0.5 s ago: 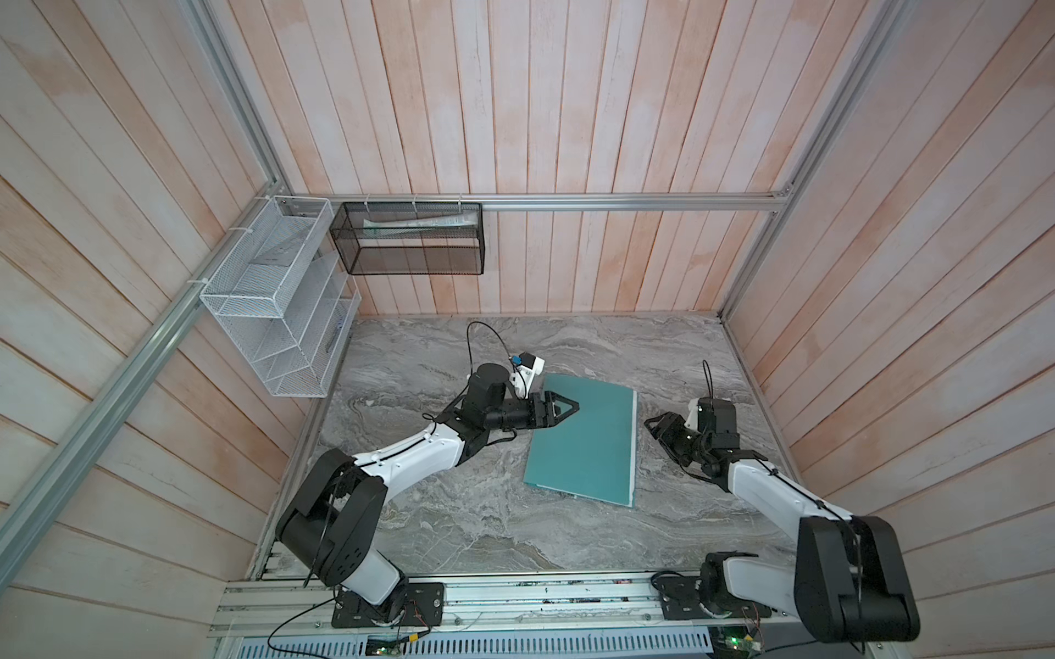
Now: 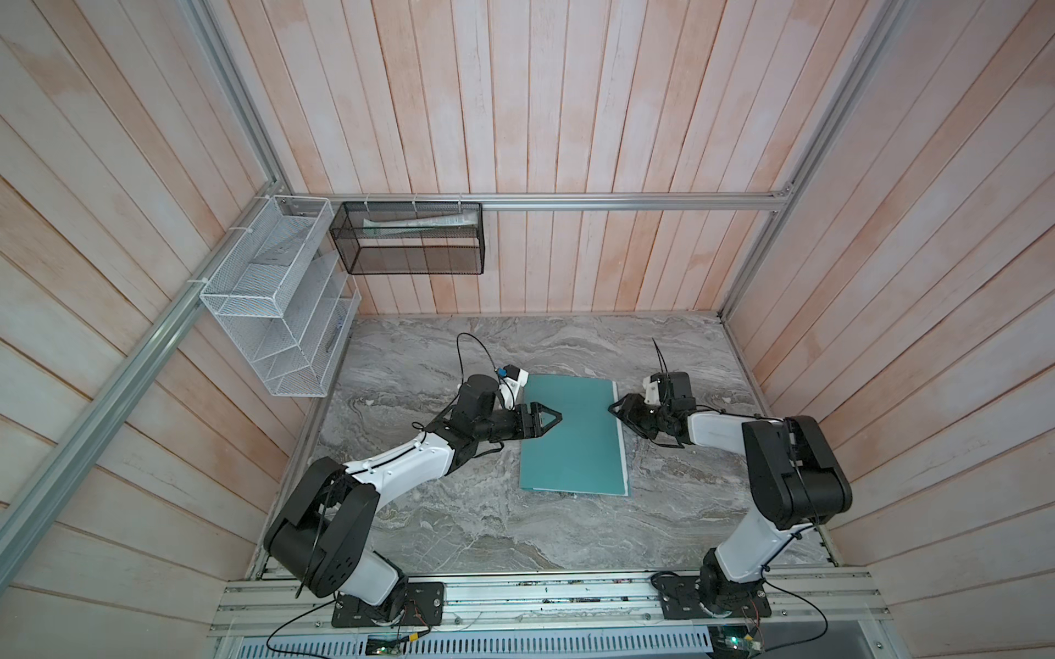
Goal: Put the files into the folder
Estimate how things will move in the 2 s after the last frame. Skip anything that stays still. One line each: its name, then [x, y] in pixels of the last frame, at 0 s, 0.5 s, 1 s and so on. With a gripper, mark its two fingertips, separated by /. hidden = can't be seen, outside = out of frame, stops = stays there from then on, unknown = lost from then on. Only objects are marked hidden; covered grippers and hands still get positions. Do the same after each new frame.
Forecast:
teal folder with papers: [572, 435] [544, 440] stops
robot's left gripper: [542, 421]/[561, 417] [526, 424]/[546, 420] [445, 400]/[485, 398] [371, 417]/[411, 407] [376, 402]/[416, 395]
robot's right gripper: [610, 409]/[623, 420] [576, 405]/[589, 414] [595, 376]/[624, 385] [634, 398]/[674, 399] [682, 407]/[722, 416]

